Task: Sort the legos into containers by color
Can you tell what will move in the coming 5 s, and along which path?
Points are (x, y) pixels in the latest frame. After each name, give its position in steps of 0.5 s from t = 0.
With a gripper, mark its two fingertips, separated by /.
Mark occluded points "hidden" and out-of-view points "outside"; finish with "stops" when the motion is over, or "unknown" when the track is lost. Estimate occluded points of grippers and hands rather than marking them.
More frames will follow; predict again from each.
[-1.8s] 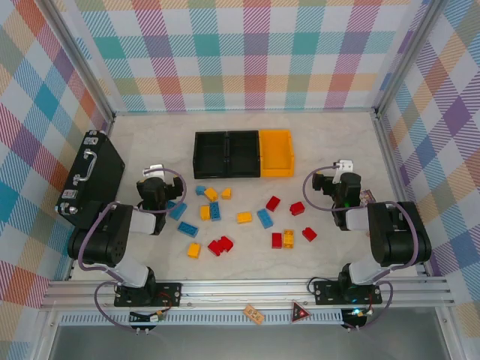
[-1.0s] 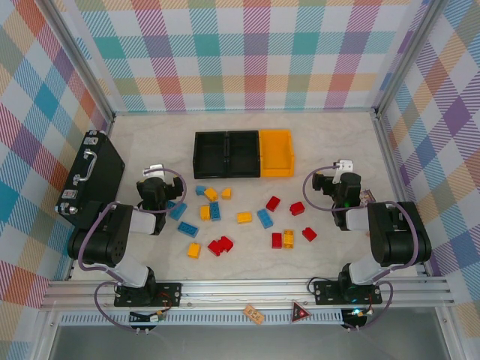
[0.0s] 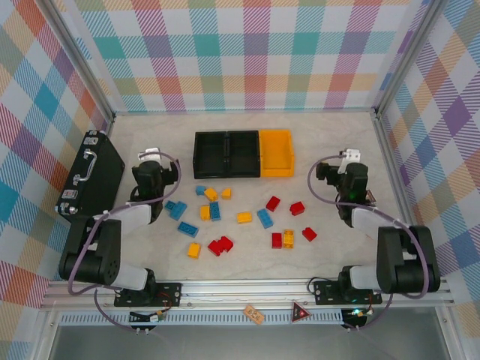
red lego brick: (297, 209) (297, 209) (297, 209) (297, 209) (296, 208) (292, 190) (285, 164) (278, 162) (273, 161) stops
robot's left gripper: (144, 166)/(170, 162) (150, 163)/(171, 149) (195, 195)/(214, 189) (205, 209)/(224, 205) (204, 212)/(223, 207) (205, 213)/(225, 209) (209, 208)/(228, 203) (209, 208)/(228, 203) (209, 209)/(228, 203) (208, 209)/(226, 203) (206, 215)/(224, 209)
robot's right gripper: (324, 162)/(350, 164) (325, 156)/(344, 168) (299, 188)/(318, 201) (293, 200)/(310, 213) (293, 202)/(301, 208) (292, 188)/(298, 193) (281, 153)/(287, 157) (273, 153)/(280, 157) (272, 153)/(282, 157) (274, 162)/(287, 167) (272, 191)/(286, 194)

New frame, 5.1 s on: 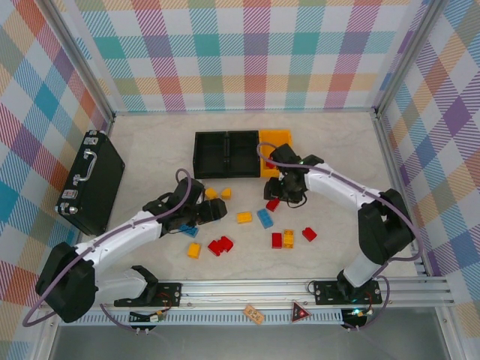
blue lego brick: (265, 218) (265, 218) (265, 219) (249, 193) (244, 167) (243, 160) stops
robot's left gripper: (205, 216)/(223, 210) (200, 225)/(217, 218) (199, 226)/(216, 220) (199, 221)/(217, 214) (202, 210)/(219, 203) (199, 212)/(217, 205) (198, 214)/(216, 206) (196, 216)/(214, 208) (184, 231)/(204, 226) (179, 249)/(200, 246) (188, 250)/(196, 249)
robot's right gripper: (269, 198)/(284, 199) (257, 218)/(272, 216) (260, 222)/(268, 221) (247, 197)/(254, 196) (239, 167)/(247, 166) (239, 160)/(246, 160) (237, 161)/(247, 161) (241, 159)/(252, 159) (247, 192)/(258, 192) (252, 227)/(261, 226) (250, 226)/(259, 226)

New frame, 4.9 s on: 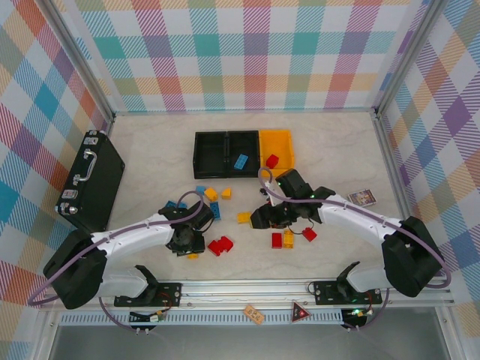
yellow lego brick: (193, 250) hidden hidden (209, 170) (215, 160) (211, 165) stops
red lego brick: hidden hidden (273, 203) (273, 203) (273, 203) (273, 203) (273, 204) (273, 204) (274, 205) (276, 196) (278, 167)
robot's left gripper: (188, 251)/(197, 249) (197, 226)/(205, 225) (207, 195)/(214, 194) (204, 169)/(211, 167) (210, 158)/(216, 157) (204, 160)/(218, 158) (206, 160)/(220, 157) (218, 193)/(232, 192) (214, 207)/(228, 205) (219, 207)/(233, 205) (225, 208)/(238, 206)
robot's right gripper: (251, 226)/(259, 226) (251, 224)/(260, 224) (252, 195)/(264, 195) (255, 190)/(268, 191) (259, 194)/(272, 195) (261, 194)/(275, 195) (267, 197)/(283, 200) (268, 197)/(284, 201) (269, 203)/(279, 206) (272, 195)/(279, 197) (276, 164)/(284, 165)

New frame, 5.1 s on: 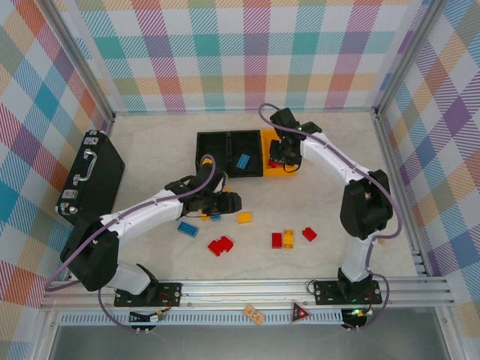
yellow lego brick: (244, 218) (244, 218) (244, 218) (244, 218) (244, 218) (244, 218) (244, 218) (242, 215) (227, 184) (220, 163) (220, 160)
robot's left gripper: (225, 208)/(238, 206) (224, 208)/(238, 206) (224, 208)/(238, 206) (221, 206)/(235, 203) (211, 210)/(226, 207) (195, 224)/(211, 219) (191, 231)/(207, 225) stops
robot's right gripper: (277, 159)/(284, 160) (279, 155)/(286, 156) (279, 158)/(289, 159) (278, 154)/(290, 155) (273, 178)/(288, 179) (247, 204)/(264, 203) (238, 220)/(255, 217) (238, 216)/(248, 215) (220, 179)/(230, 177) (216, 161)/(226, 160) (214, 158)/(225, 156)

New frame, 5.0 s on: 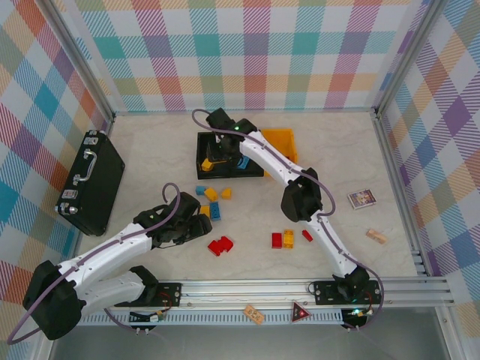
blue lego brick: hidden hidden (188, 229) (188, 229) (188, 230) (189, 228) (198, 209) (224, 183) (243, 169) (253, 161) hidden
robot's left gripper: (190, 233)/(206, 227) (190, 233)/(207, 227) (185, 230)/(201, 223) (179, 230)/(197, 219) (177, 233)/(193, 220) (183, 230)/(190, 225) (192, 204)/(200, 200) (222, 181)/(230, 178) (245, 163)/(253, 161) (248, 157)/(258, 155) (244, 161)/(257, 158)
robot's right gripper: (214, 158)/(225, 156) (211, 158)/(226, 156) (222, 161)/(237, 158) (245, 196)/(261, 196) (243, 218)/(258, 217) (242, 217)/(255, 217) (247, 211)/(261, 211) (268, 195)/(282, 198) (271, 198)/(286, 201) (275, 197)/(289, 201) (275, 199)/(290, 202)

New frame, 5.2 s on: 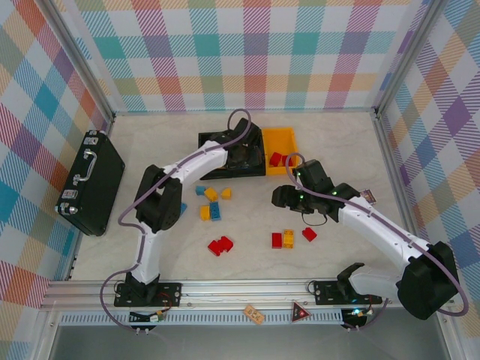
red lego brick: (309, 234) (309, 234) (309, 234) (306, 228) (302, 217) (292, 179) (285, 151) (283, 145) (283, 149) stops
robot's left gripper: (242, 162)/(255, 160) (247, 179)/(260, 177) (247, 207)/(260, 206) (248, 214)/(261, 214) (246, 212)/(259, 212) (237, 209)/(250, 208) (229, 209)/(243, 208) (225, 211)/(240, 209) (223, 210)/(238, 209) (211, 209)/(226, 206) (189, 210)/(203, 203)
robot's right gripper: (275, 199)/(290, 202) (291, 207)/(310, 213) (300, 222)/(319, 232) (302, 228)/(314, 235) (301, 219)/(309, 223) (291, 173)/(299, 176) (283, 144)/(291, 148) (280, 136)/(289, 139) (281, 139)/(293, 143) (283, 156)/(295, 161) (268, 191)/(281, 194)

